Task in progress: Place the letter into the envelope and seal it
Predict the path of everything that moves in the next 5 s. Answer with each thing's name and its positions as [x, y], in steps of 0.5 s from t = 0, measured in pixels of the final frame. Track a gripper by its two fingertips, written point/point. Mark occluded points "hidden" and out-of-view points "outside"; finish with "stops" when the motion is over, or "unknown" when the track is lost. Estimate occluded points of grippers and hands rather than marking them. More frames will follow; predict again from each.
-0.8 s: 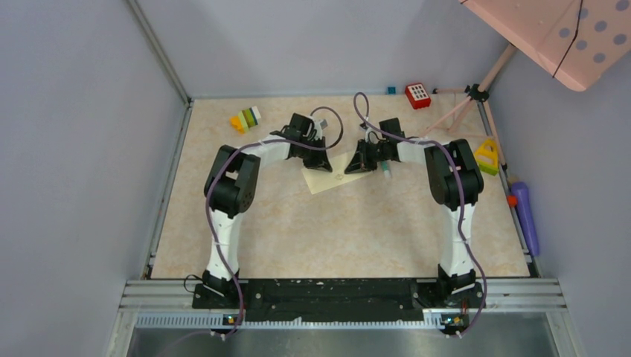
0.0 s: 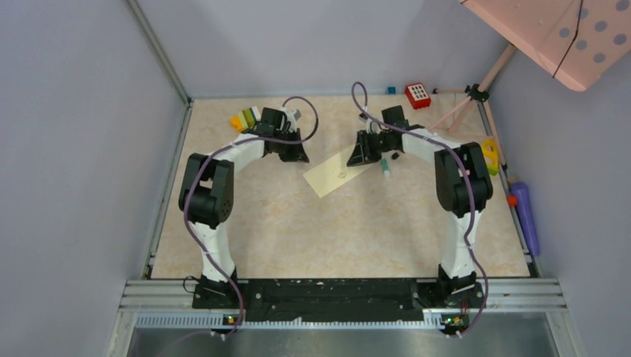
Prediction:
robot's left gripper: [308, 161]/[308, 161] [313, 172]/[313, 172] [327, 192]/[327, 192] [321, 175]/[321, 175] [322, 176]/[322, 176] [327, 175]/[327, 175] stops
robot's right gripper: [348, 165]/[351, 165] [357, 182]/[362, 182] [347, 162]/[352, 162] [347, 159]/[350, 159] [333, 174]/[333, 174] [331, 175]/[331, 175] [331, 175]/[331, 175] [331, 180]/[332, 180] [331, 180]/[332, 180] [339, 188]/[339, 188] [338, 180]/[339, 180]

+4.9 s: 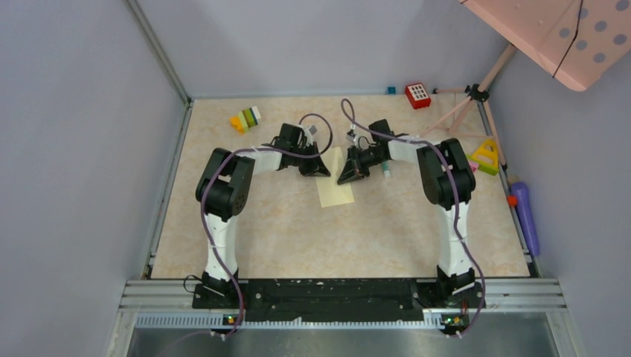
robot's left gripper: [329, 174]/[329, 174] [330, 176]/[330, 176] [336, 168]/[336, 168] [332, 173]/[332, 173] [329, 174]/[329, 174] [321, 171]/[321, 171] [312, 177]/[312, 177] [328, 199]/[328, 199] [353, 190]/[353, 191] [339, 189]/[347, 192] [296, 194]/[311, 206]
robot's right gripper: [338, 183]/[338, 183] [342, 176]/[342, 176] [342, 175]/[342, 175] [342, 175]/[342, 175] [341, 175]/[342, 175] [341, 172]/[342, 172] [342, 152]/[347, 149] [367, 133]/[374, 129] [369, 133]/[376, 129] [372, 132]/[379, 128] [382, 136]/[397, 123]

